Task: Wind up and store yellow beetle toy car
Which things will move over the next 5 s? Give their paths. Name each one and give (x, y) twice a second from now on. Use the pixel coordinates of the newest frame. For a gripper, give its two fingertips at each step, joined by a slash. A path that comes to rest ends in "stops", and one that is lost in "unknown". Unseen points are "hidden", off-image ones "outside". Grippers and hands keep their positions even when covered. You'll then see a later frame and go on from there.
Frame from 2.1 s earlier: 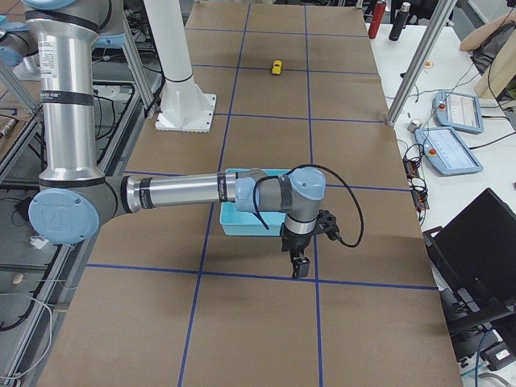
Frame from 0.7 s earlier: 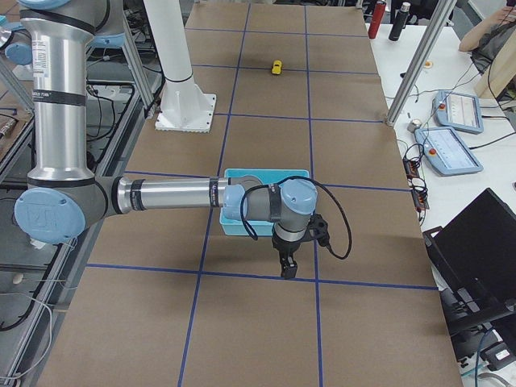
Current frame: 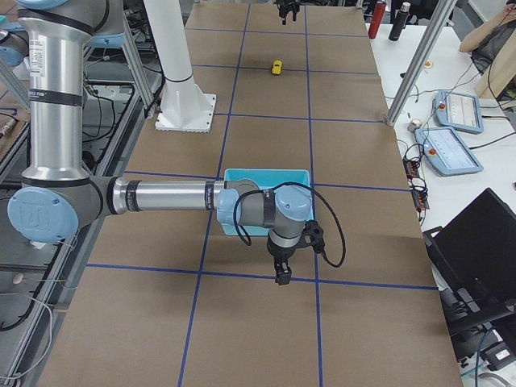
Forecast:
robot's left gripper: (295, 22)/(286, 25) (284, 38)/(273, 39) (280, 50)/(266, 51) (284, 52)/(269, 52) (282, 57)/(267, 56) (284, 61)/(269, 60) (285, 63)/(270, 63) (282, 66)/(268, 65) (279, 68)/(271, 67) (280, 69)/(273, 68) (283, 74)/(275, 74)
robot's right gripper: (272, 253)/(278, 281) (270, 255)/(276, 283) (269, 256)/(274, 284) (267, 257)/(272, 285) stops

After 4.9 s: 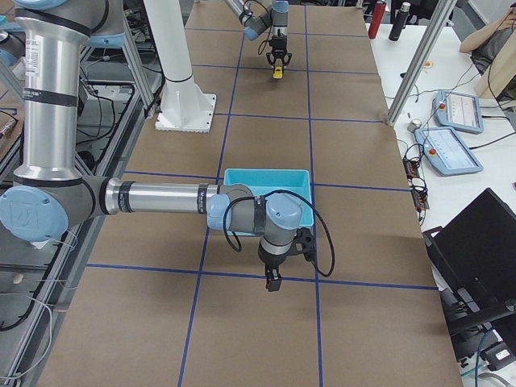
yellow beetle toy car: (278, 72) (277, 73) (275, 74) (275, 72) (274, 70) (274, 67) (273, 65) (273, 63) stops
robot's left gripper: (282, 73)/(275, 73) (281, 77)/(273, 76) (280, 76)/(272, 75) (279, 74)/(272, 73) (279, 72)/(272, 70) (279, 69)/(271, 68) (278, 68)/(270, 66) (277, 66)/(270, 65) (277, 63)/(270, 62) stops

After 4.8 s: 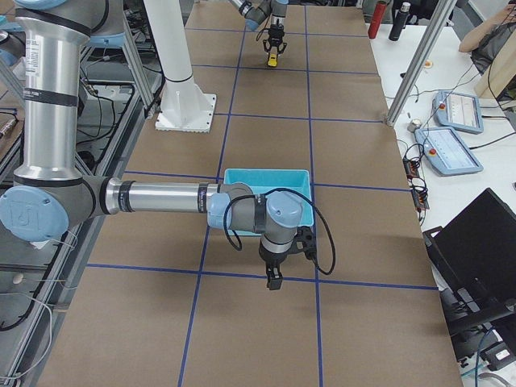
yellow beetle toy car: (272, 60) (272, 58) (272, 57) (272, 57) (272, 57) (272, 59) (271, 68) (270, 85) (269, 101) stops
robot's left gripper: (276, 62)/(269, 60) (276, 60)/(269, 59) (276, 59)/(269, 58) (276, 59)/(269, 57) (275, 58)/(269, 56) (278, 57)/(267, 55) (281, 54)/(267, 52) (283, 53)/(269, 51) (289, 41)/(276, 41) (292, 19)/(282, 22) (291, 3)/(287, 7)
robot's right gripper: (265, 258)/(270, 286) (265, 258)/(270, 286) (265, 257)/(270, 285) (265, 257)/(270, 285) (265, 257)/(270, 285) (265, 257)/(270, 285) (265, 257)/(271, 285) (266, 257)/(271, 285) (266, 257)/(271, 285) (266, 257)/(272, 284) (279, 244)/(287, 271)

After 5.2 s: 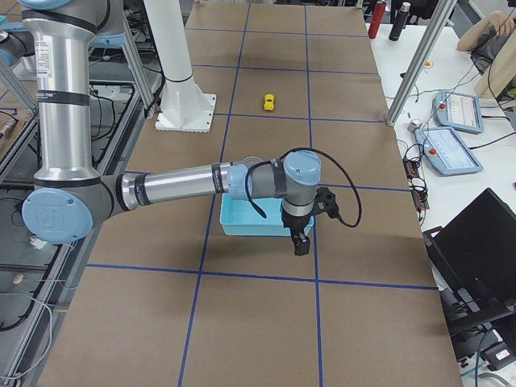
robot's right gripper: (288, 227)/(298, 252) (307, 175)/(325, 192) (297, 134)/(316, 145) (288, 101)/(308, 109) (279, 91)/(298, 94) (279, 92)/(297, 94) (276, 91)/(294, 92) (272, 96)/(290, 97) (264, 96)/(281, 98) (260, 99)/(277, 100) (259, 104)/(275, 105)

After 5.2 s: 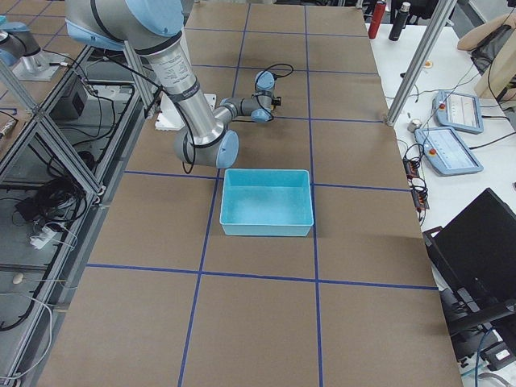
yellow beetle toy car: hidden hidden hidden hidden (312, 117) (299, 133) (287, 151) (278, 172) (264, 189) (251, 205) (243, 214)
robot's right gripper: (259, 105)/(275, 106) (261, 105)/(275, 107) (271, 103)/(281, 104) (291, 106)/(301, 107) (307, 117)/(318, 119) (295, 127)/(306, 131) (285, 150)/(296, 155) (271, 173)/(282, 179) (267, 182)/(278, 190) (273, 183)/(291, 200) (281, 201)/(294, 224)

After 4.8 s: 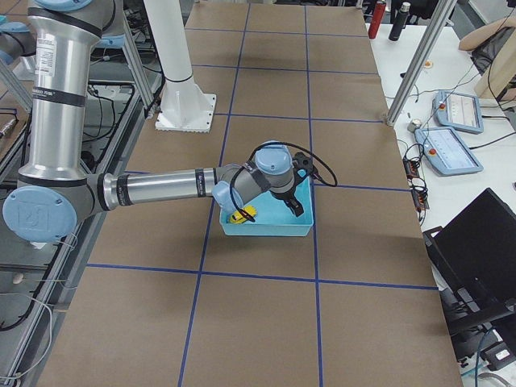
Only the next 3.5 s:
robot's right gripper: (279, 191)/(295, 211) (280, 214)/(286, 240) (276, 233)/(270, 260) (272, 248)/(265, 276) (267, 255)/(264, 283) stops

